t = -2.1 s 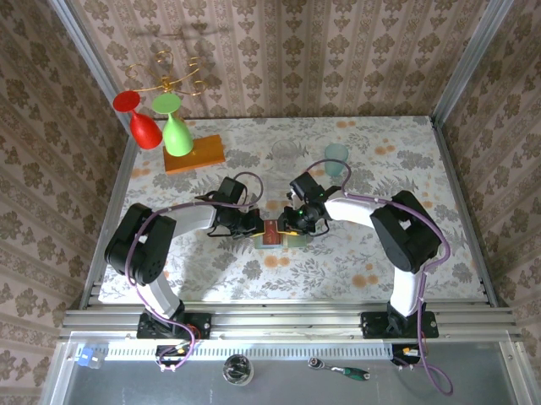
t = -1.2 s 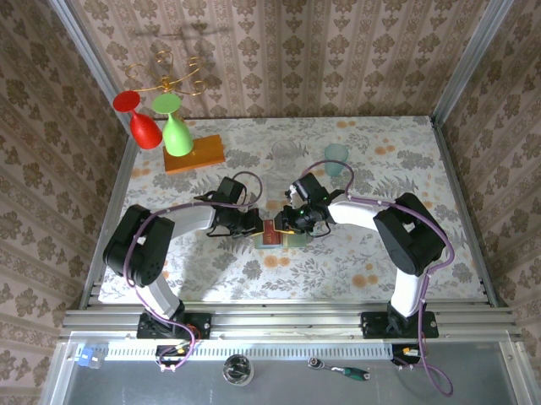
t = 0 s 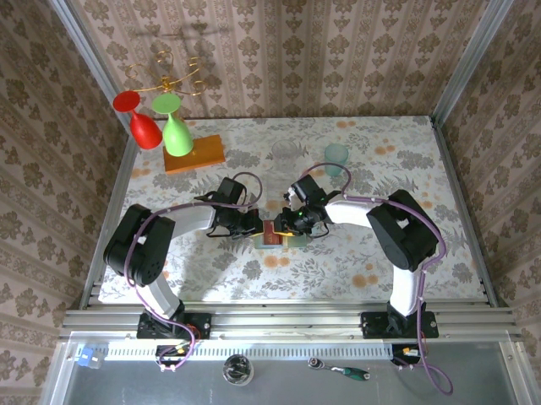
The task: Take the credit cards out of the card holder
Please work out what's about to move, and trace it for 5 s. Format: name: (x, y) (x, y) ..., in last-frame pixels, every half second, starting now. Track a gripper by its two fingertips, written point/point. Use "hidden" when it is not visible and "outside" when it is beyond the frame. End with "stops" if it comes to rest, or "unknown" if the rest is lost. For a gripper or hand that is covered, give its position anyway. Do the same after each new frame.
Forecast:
red VIP credit card: (272, 232) (276, 232) (276, 232) (276, 232) (276, 232) (276, 232) (281, 231) (287, 230) (286, 230) (289, 227) (291, 206)
robot's left gripper: (262, 231)/(263, 231) (262, 231)/(263, 231) (268, 227)/(268, 227) (267, 230)/(268, 230) (266, 232)/(267, 232) (266, 232)/(267, 232) (267, 232)/(267, 232) (267, 232)/(267, 232) (267, 232)/(267, 232) (267, 232)/(267, 231) (265, 216)/(265, 216)
robot's right gripper: (275, 230)/(281, 232) (279, 228)/(285, 229) (283, 228)/(289, 229) (285, 227)/(291, 229) (283, 228)/(288, 230) (282, 228)/(286, 230) (285, 229)/(287, 230) (294, 225)/(296, 225) (289, 225)/(291, 227) (292, 226)/(293, 226) (294, 199)/(294, 199)

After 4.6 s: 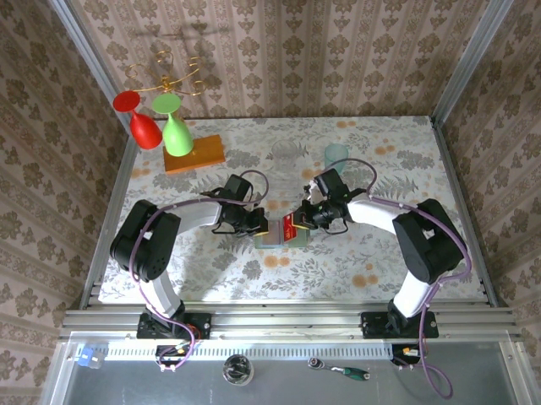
red VIP credit card: (290, 227) (292, 201) (290, 182) (284, 175) (284, 182) (284, 191) (284, 194) stops
robot's left gripper: (267, 231)/(267, 231) (263, 211)/(263, 211) (249, 203)/(249, 203) (247, 198)/(247, 198) (245, 198)/(246, 197) (244, 200)/(244, 199) stops
robot's right gripper: (292, 223)/(294, 224) (295, 190)/(296, 190) (291, 176)/(291, 175) (285, 172)/(285, 171) (284, 179)/(284, 179) (284, 189)/(284, 188) (282, 197)/(282, 194) (281, 197)/(281, 194) (280, 182)/(280, 179) (282, 186)/(283, 182) (281, 182)/(283, 176)

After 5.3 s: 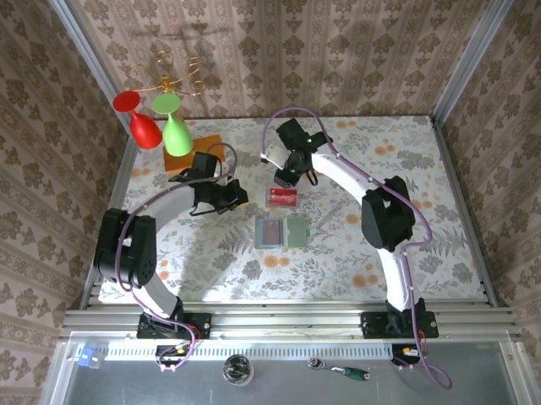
robot's left gripper: (248, 201)/(249, 201) (259, 207)/(259, 207) (258, 215)/(259, 214) (262, 226)/(262, 226) (259, 234)/(259, 234) (258, 234)/(258, 234) (257, 234)/(258, 234) (257, 234)/(257, 234) (256, 233)/(256, 233) (258, 228)/(259, 228) (265, 228)/(269, 226)
robot's right gripper: (280, 182)/(284, 176) (278, 194)/(287, 192) (273, 217)/(281, 219) (272, 226)/(280, 228) (272, 227)/(279, 229) (270, 228)/(278, 229) (272, 230)/(277, 232) (274, 231)/(280, 232) (276, 231)/(282, 232) stops

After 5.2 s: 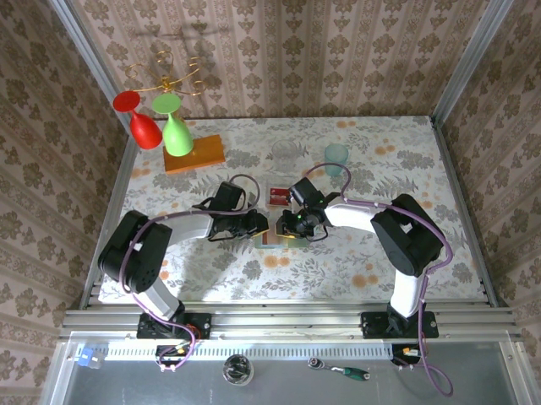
robot's left gripper: (265, 230)/(269, 228) (266, 230)/(271, 228) (265, 231)/(270, 228) (264, 231)/(270, 228) (266, 231)/(271, 229) (269, 230)/(272, 228) (277, 224)/(282, 222) (292, 221)/(298, 219) (294, 222)/(300, 220) (272, 216)/(277, 213) (259, 228)/(263, 226)
robot's right gripper: (278, 233)/(284, 234) (278, 233)/(283, 234) (279, 233)/(283, 234) (280, 234)/(283, 235) (281, 234)/(284, 234) (281, 233)/(286, 234) (289, 225)/(294, 226) (302, 222)/(307, 223) (304, 224)/(309, 225) (289, 225)/(294, 227) (281, 224)/(286, 225)

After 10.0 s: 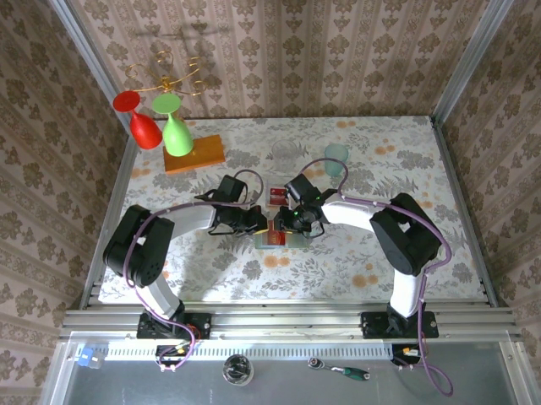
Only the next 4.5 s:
red credit card with gold print: (276, 232) (276, 232) (276, 232) (276, 232) (276, 232) (280, 230) (292, 223) (297, 204) (283, 188) (284, 188)
robot's left gripper: (267, 228)/(268, 228) (267, 232)/(268, 232) (267, 233)/(267, 233) (267, 233)/(267, 232) (267, 233)/(267, 232) (267, 233)/(267, 232) (269, 227)/(270, 226) (262, 217)/(263, 216) (254, 222)/(255, 221) (253, 223)/(254, 222)
robot's right gripper: (276, 228)/(282, 229) (280, 226)/(286, 227) (281, 230)/(287, 231) (281, 230)/(287, 232) (278, 230)/(283, 231) (283, 229)/(285, 230) (296, 223)/(298, 223) (298, 201)/(299, 200) (286, 185)/(286, 185) (284, 185)/(284, 185)

